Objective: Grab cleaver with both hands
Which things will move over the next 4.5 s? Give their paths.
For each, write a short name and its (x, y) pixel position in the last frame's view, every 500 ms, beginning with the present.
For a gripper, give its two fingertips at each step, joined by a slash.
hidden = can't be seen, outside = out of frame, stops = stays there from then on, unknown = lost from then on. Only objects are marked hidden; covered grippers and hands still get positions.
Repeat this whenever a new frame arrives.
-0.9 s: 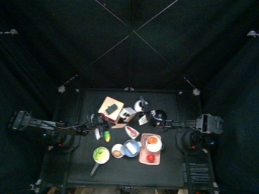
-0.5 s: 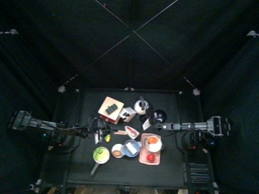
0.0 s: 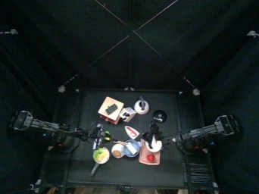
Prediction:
wooden toy cleaver: (119, 142) (127, 147) (134, 150) (137, 150) (141, 150) (141, 148) (142, 148) (145, 149) stops
robot's left gripper: (113, 138)/(112, 144) (120, 144)/(118, 150) (129, 146)/(127, 152) (133, 145)/(130, 150) (132, 142)/(130, 148) (132, 141)/(130, 146) (133, 141)/(132, 147) (134, 142)/(133, 148) (135, 143)/(134, 149) (137, 143)/(135, 149)
robot's right gripper: (141, 138)/(141, 137) (148, 155)/(148, 154) (149, 158)/(150, 150) (148, 157)/(149, 150) (150, 156)/(152, 150) (156, 151)/(161, 146) (165, 152)/(172, 147) (156, 156)/(159, 148) (152, 154)/(154, 147) (152, 153)/(153, 149)

